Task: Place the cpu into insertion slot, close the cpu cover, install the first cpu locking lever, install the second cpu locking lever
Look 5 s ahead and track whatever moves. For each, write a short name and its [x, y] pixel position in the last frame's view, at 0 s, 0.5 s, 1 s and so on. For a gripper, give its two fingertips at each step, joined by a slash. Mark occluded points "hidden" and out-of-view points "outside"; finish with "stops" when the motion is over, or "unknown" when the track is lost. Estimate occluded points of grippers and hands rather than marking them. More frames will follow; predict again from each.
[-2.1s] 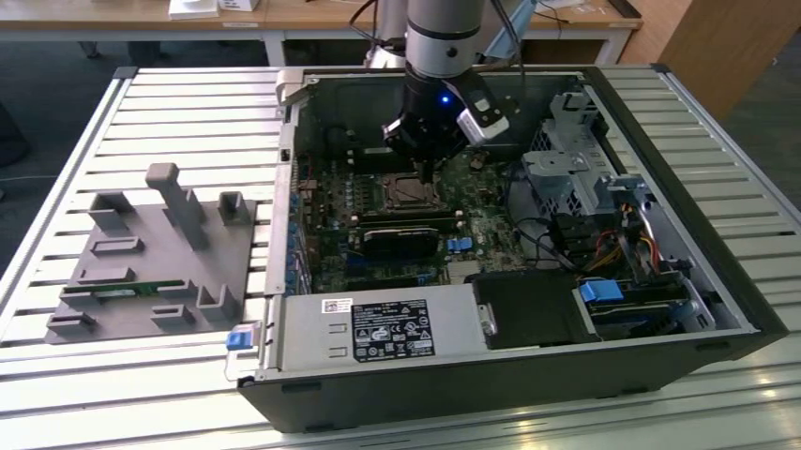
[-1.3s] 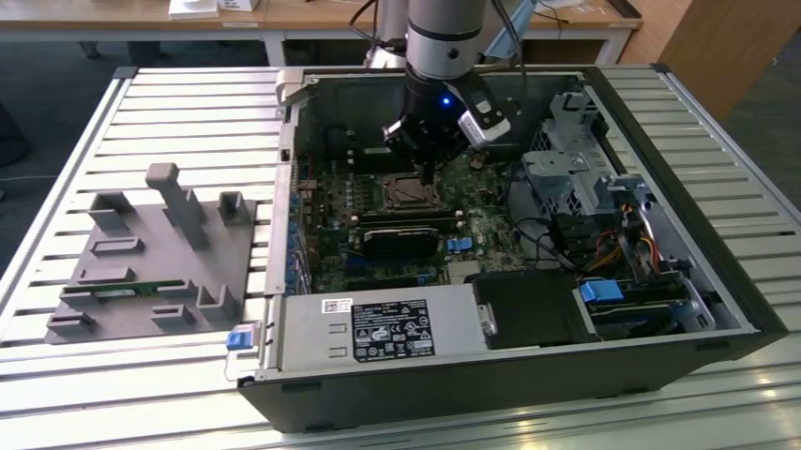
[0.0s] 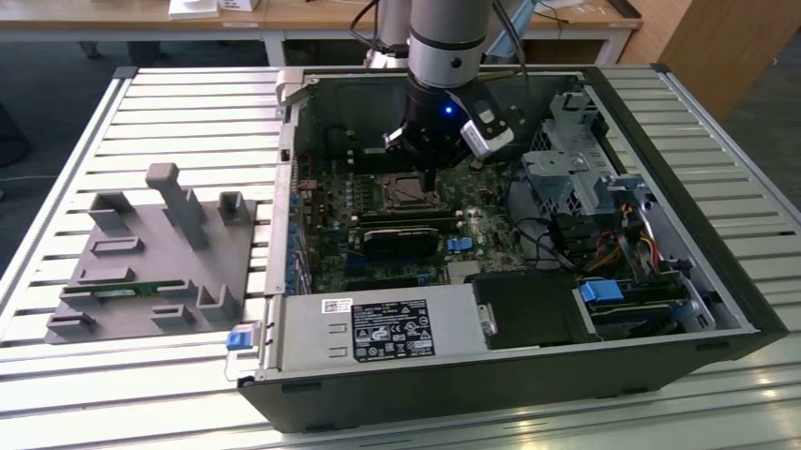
gripper: [426, 185]/[426, 185] [425, 185]/[425, 185] [426, 191]/[426, 191] [427, 194]/[427, 194] [427, 195]/[427, 195] [428, 197]/[427, 197] [428, 200]/[428, 200] [427, 200]/[426, 200] [426, 201]/[426, 201] [419, 203]/[418, 203] [409, 204]/[408, 204]

